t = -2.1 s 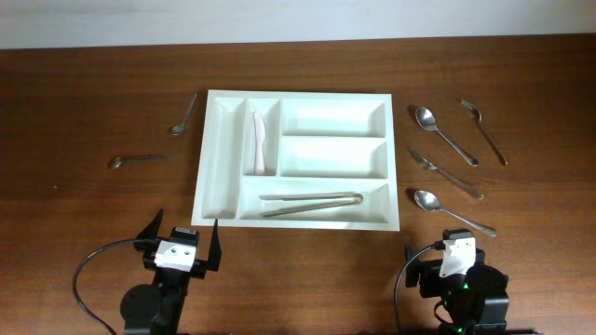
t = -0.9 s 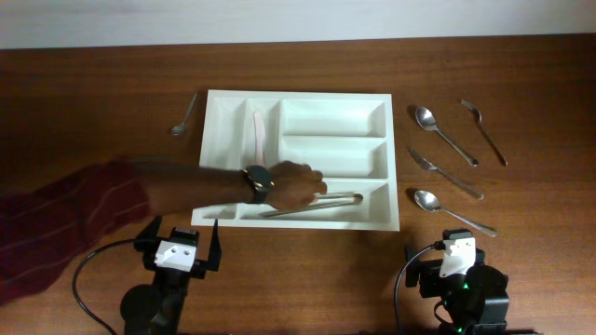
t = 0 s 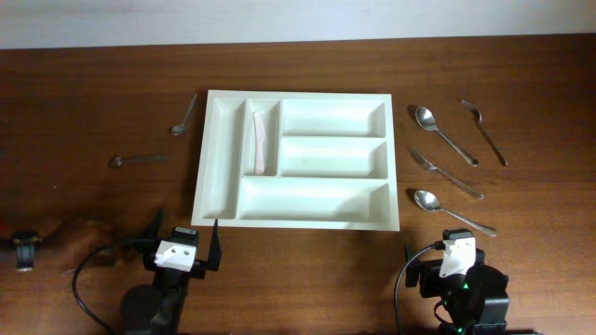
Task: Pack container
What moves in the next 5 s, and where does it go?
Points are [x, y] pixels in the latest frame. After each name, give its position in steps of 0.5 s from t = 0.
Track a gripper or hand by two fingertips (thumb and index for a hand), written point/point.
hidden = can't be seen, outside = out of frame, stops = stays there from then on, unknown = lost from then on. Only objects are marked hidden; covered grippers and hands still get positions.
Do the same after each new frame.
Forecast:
metal tongs: [114, 255] [118, 254] [118, 254] [119, 253] [119, 252] [120, 250] [121, 246] stops
pale pink plastic knife: [259, 143] [259, 143] [257, 143] [208, 168] [159, 192] [129, 207] [129, 207] [128, 206] [128, 204] [127, 199] [125, 195]
small metal teaspoon: [184, 116] [184, 116] [184, 116] [184, 116] [184, 116] [184, 116] [184, 116] [178, 116] [167, 114] [158, 114] [158, 114]
small metal teaspoon: [134, 160] [134, 160] [134, 160] [134, 160] [134, 160] [132, 158] [128, 151] stops
hand with wristwatch: [104, 262]/[126, 241] [255, 153]/[265, 147] [255, 154]/[268, 154] [199, 197]/[217, 190] [143, 241]/[166, 227] [113, 250]/[135, 227] [121, 206]/[133, 173] [124, 200]/[137, 163] [124, 218]/[145, 184] [124, 230]/[150, 197] [132, 245]/[158, 215]

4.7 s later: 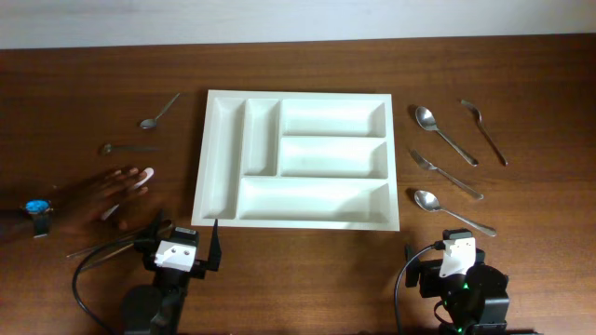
hand with wristwatch: [124, 226]/[147, 190] [138, 258]/[166, 232] [196, 225]/[215, 200] [144, 195]/[162, 165] [114, 177]/[130, 144] outside outside outside outside outside outside

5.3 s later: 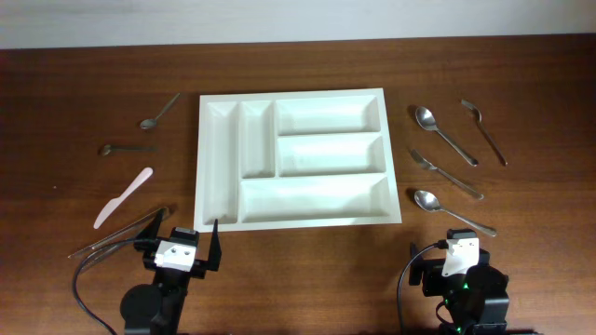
robot's right gripper: [412, 245]/[459, 241] [407, 220]/[448, 218] [406, 220]/[430, 233] [386, 241]/[413, 245] [391, 233]/[427, 229] [423, 187]/[475, 186] [442, 177]/[491, 188] [451, 172]/[498, 187] [450, 177]/[497, 192] [452, 168]/[498, 182] [452, 165]/[499, 177]

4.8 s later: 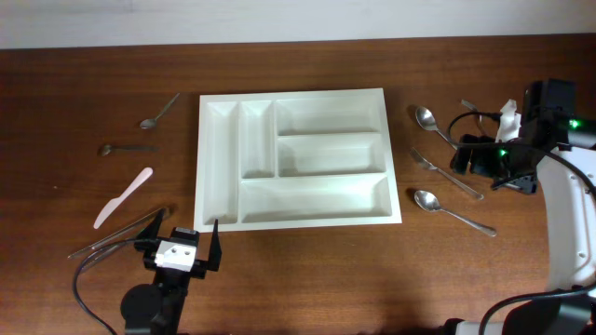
large metal spoon: [451, 212] [451, 212] [451, 212] [451, 212] [451, 212] [451, 212] [457, 215] [452, 227] [442, 239] [439, 244] [439, 244]
robot's right gripper: [453, 164]/[499, 178] [452, 164]/[499, 174] [435, 187]/[475, 199] [420, 195]/[459, 205] [414, 197]/[452, 205] [413, 199]/[451, 207] [419, 201]/[448, 206] [424, 203]/[443, 206] [427, 203]/[440, 205] [421, 202]/[443, 206] [425, 208]/[457, 214]

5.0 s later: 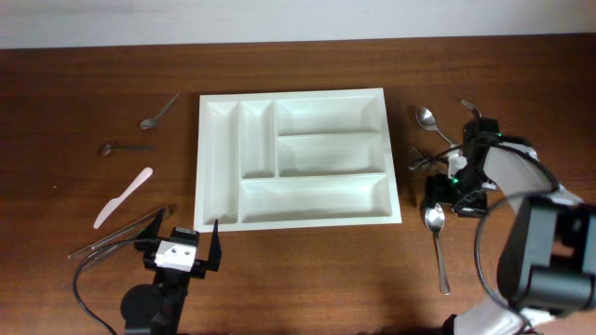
large metal spoon: [439, 244] [439, 244] [439, 244] [436, 243] [433, 241] [430, 239] [430, 237] [439, 233] [450, 205] [457, 176] [430, 125]
robot's right gripper: [425, 208]/[457, 214] [424, 211]/[461, 216] [418, 239]/[452, 249] [421, 238]/[445, 248] [424, 237]/[439, 243] [430, 232]/[435, 234] [433, 232]/[433, 232] [443, 231]/[443, 231] [451, 202]/[451, 202] [460, 166]/[460, 166] [436, 118]/[436, 118]

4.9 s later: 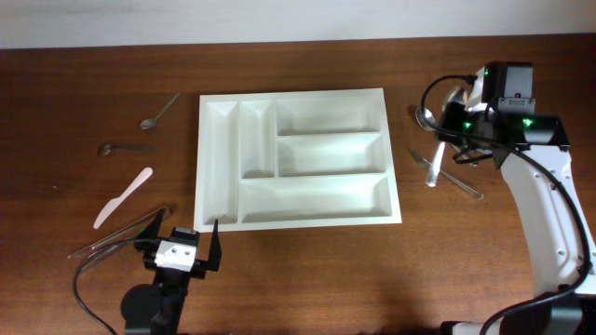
large metal spoon: [444, 134] [373, 91] [330, 89] hidden hidden hidden hidden hidden [326, 158] stops
robot's right gripper: [443, 124]/[443, 124] [367, 80]/[367, 80] [329, 84]/[329, 84] [338, 137]/[338, 137] [345, 142]/[345, 142] [339, 142]/[340, 142] [310, 147]/[310, 147] [311, 156]/[311, 156] [318, 152]/[318, 152] [318, 156]/[319, 151] [314, 161]/[318, 132]

